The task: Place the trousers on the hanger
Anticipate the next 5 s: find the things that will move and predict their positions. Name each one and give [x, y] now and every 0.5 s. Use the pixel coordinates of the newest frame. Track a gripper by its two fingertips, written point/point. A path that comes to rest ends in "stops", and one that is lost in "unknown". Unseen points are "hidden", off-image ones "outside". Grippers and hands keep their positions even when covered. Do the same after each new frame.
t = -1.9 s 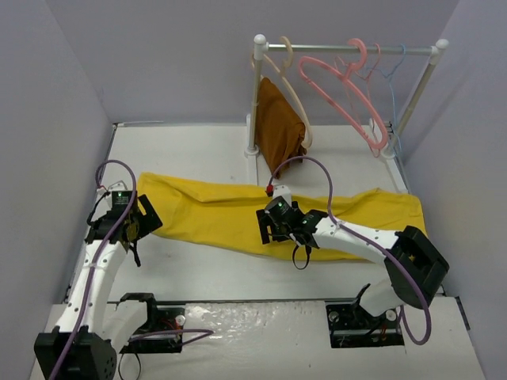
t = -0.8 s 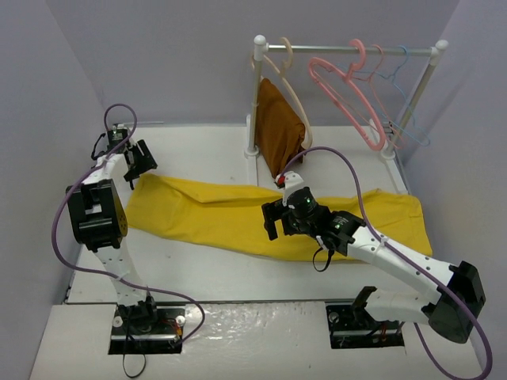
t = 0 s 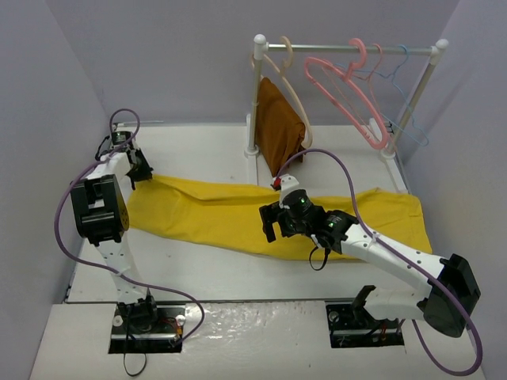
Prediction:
yellow trousers: [276, 220] [265, 214] [265, 214] [265, 215] [256, 219] [248, 221] [247, 221] [247, 221] [247, 219] stops
robot's left gripper: [151, 177]/[151, 177] [124, 160]/[124, 160] [115, 164]/[130, 156] [157, 198]/[173, 192] [128, 222]/[141, 211] [157, 195]/[173, 187] [169, 209]/[187, 206] [164, 214]/[183, 214] stops
robot's right gripper: [264, 229]/[288, 218] [266, 231]/[290, 221] [274, 230]/[300, 222] [288, 232]/[313, 231] [273, 248]/[297, 245] [275, 217]/[300, 216] [294, 207]/[314, 202] [281, 199]/[293, 191] [287, 203]/[287, 203] [288, 190]/[289, 189] [300, 177]/[314, 172]

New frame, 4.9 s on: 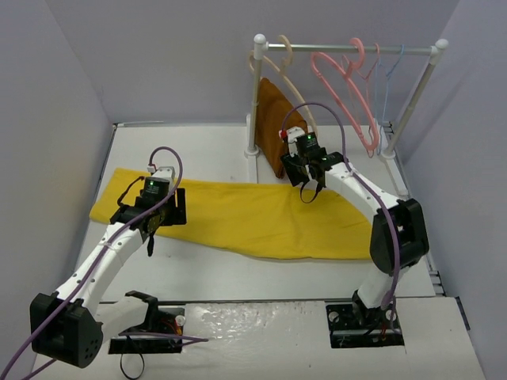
robot's left gripper: [162, 216]/[181, 215] [162, 216]/[181, 215] [161, 216]/[180, 215] [174, 208]/[193, 207] [233, 197]/[249, 196] [229, 187]/[244, 185] [215, 184]/[230, 180] [200, 206]/[216, 203] [190, 222]/[205, 215] [143, 230]/[155, 217] [109, 223]/[122, 205]
robot's right gripper: [294, 177]/[306, 171] [306, 192]/[309, 192] [321, 193]/[321, 193] [320, 182]/[331, 183] [324, 215]/[337, 220] [340, 214]/[352, 224] [360, 213]/[371, 224] [320, 229]/[327, 233] [323, 246]/[325, 248] [327, 244]/[331, 246] [320, 220]/[338, 227]

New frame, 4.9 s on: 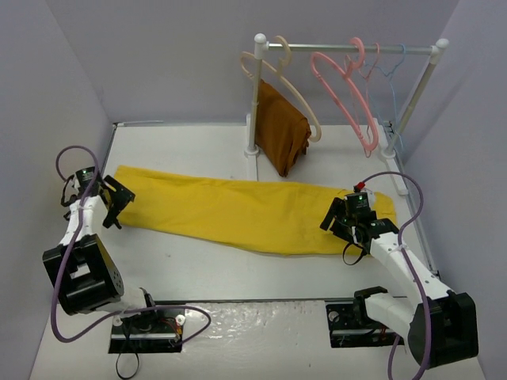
yellow trousers: [251, 215] [251, 215] [251, 215] [251, 215] [251, 215] [246, 213] [235, 212] [231, 213] [231, 213] [231, 213] [236, 211]
robot's left gripper: [117, 218]/[130, 202] [106, 225]/[119, 207] [128, 208]/[146, 193] [167, 204]/[189, 201] [168, 204]/[190, 201] [169, 206]/[191, 203] [201, 211]/[222, 216] [217, 203]/[237, 212] [213, 206]/[233, 217] stops
robot's right gripper: [323, 226]/[338, 233] [315, 221]/[334, 226] [334, 213]/[354, 222] [389, 216]/[409, 238] [380, 218]/[398, 238] [375, 210]/[394, 228] [349, 212]/[370, 227] [369, 199]/[381, 208] [361, 192]/[375, 201] [357, 196]/[366, 202] [367, 188]/[367, 189]

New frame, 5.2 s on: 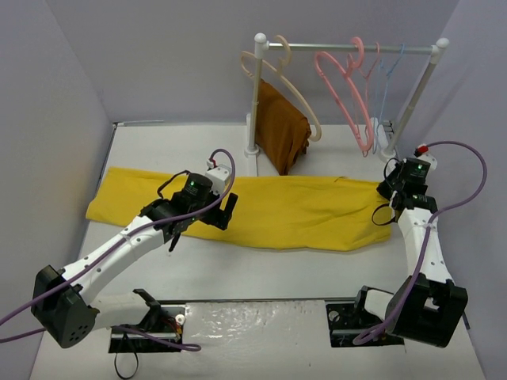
yellow trousers: [242, 210] [244, 211] [249, 212] [252, 213] [253, 214] [253, 212] [254, 215] [256, 216] [246, 205] [242, 205] [239, 206]
robot's left gripper: [210, 206]/[230, 216] [224, 221]/[243, 230] [218, 224]/[234, 225] [218, 221]/[234, 221] [231, 223]/[247, 227] [242, 224]/[257, 228] [240, 224]/[256, 227] [238, 222]/[253, 224] [236, 219]/[252, 222] [316, 215]/[327, 225] [326, 233]/[336, 244]
robot's right gripper: [382, 186]/[383, 186] [383, 199]/[384, 200] [390, 209]/[390, 209] [388, 222]/[389, 223] [387, 223]/[388, 223] [386, 220]/[387, 220] [390, 226]/[391, 227] [385, 234]/[385, 234] [374, 199]/[374, 199] [367, 195]/[368, 195] [367, 196]/[367, 196]

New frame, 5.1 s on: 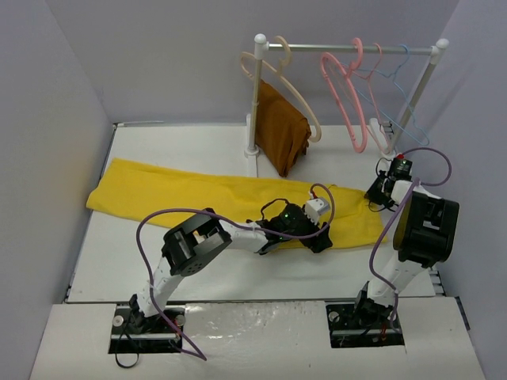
yellow trousers: [238, 207] [239, 207] [239, 208] [240, 208] [240, 209] [241, 209] [241, 209] [240, 208] [237, 207] [236, 205] [286, 207]
robot's left gripper: [324, 236]/[334, 247] [321, 242]/[332, 253] [321, 242]/[332, 253] [321, 242]/[331, 252] [313, 238]/[325, 248] [278, 204]/[296, 214] [197, 202]/[220, 208] [182, 209]/[206, 216] [179, 207]/[203, 214] [177, 207]/[201, 213] [171, 203]/[196, 209]
robot's right gripper: [367, 197]/[367, 197] [375, 206]/[380, 210] [372, 206]/[379, 212] [367, 222]/[370, 225] [369, 223]/[374, 230] [368, 208]/[384, 225] [370, 218]/[391, 235] [358, 215]/[380, 229] [365, 216]/[367, 217] [361, 197]/[363, 199] [418, 179]/[420, 180]

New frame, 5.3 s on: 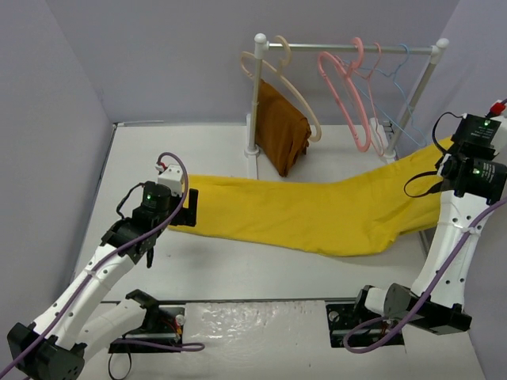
yellow trousers: [326, 211] [327, 214] [305, 208] [287, 206] [277, 211] [272, 213] [267, 213] stops
robot's left gripper: [169, 203]/[195, 209] [169, 205]/[195, 211] [166, 208]/[192, 212] [159, 210]/[185, 214] [159, 212]/[185, 214] [160, 213]/[186, 216] [159, 214]/[184, 217] [166, 208]/[191, 208] [184, 198]/[202, 197] [192, 208]/[205, 206] [195, 213]/[202, 212]
robot's right gripper: [455, 169]/[457, 170] [416, 153]/[419, 154] [351, 132]/[353, 134] [297, 133]/[298, 134] [262, 153]/[264, 153] [242, 166]/[244, 167] [200, 183]/[221, 184] [234, 187]/[254, 185] [283, 212]/[303, 210] [291, 222]/[311, 221] [293, 225]/[313, 224]

